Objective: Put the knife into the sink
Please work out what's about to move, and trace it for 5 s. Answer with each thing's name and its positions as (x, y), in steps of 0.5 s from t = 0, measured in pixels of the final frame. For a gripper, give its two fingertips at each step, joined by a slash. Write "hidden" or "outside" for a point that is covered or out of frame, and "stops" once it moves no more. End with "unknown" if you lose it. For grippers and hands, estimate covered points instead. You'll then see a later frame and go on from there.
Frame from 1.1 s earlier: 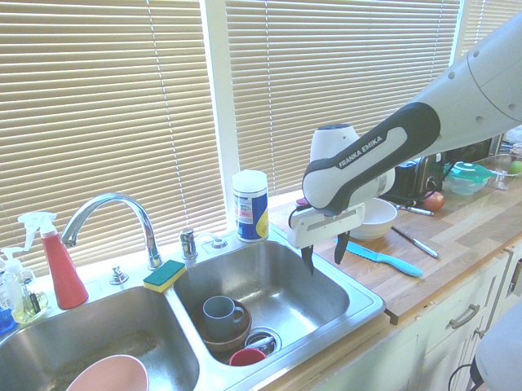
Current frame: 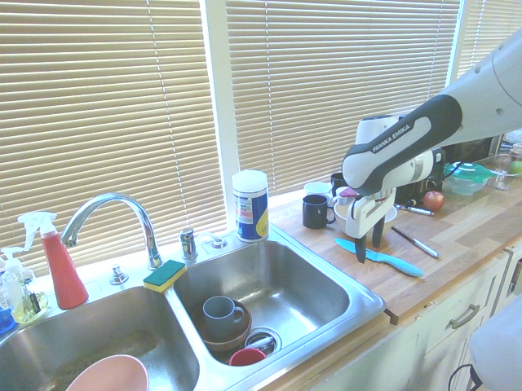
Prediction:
blue plastic knife: (379, 257) (379, 257) (379, 257) (379, 258) (375, 258) (372, 260) (369, 257) (358, 245) (344, 225) (302, 238) (269, 286)
Franka two-finger gripper: (361, 262)/(376, 247) (379, 268)/(395, 253) (383, 274)/(399, 260) (379, 273)/(394, 260) (379, 270)/(388, 261) (380, 269)/(385, 263) (377, 265)/(382, 259) (366, 250)/(372, 245) (351, 230)/(357, 225) (308, 244)/(315, 238) (272, 293)/(280, 288)

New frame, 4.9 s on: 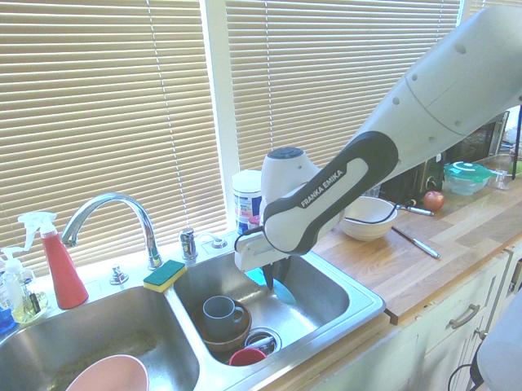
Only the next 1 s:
blue plastic knife: (268, 283) (274, 309) (273, 321)
Franka two-finger gripper: (271, 290)/(280, 284) (276, 314)/(284, 309) (274, 322)/(279, 319)

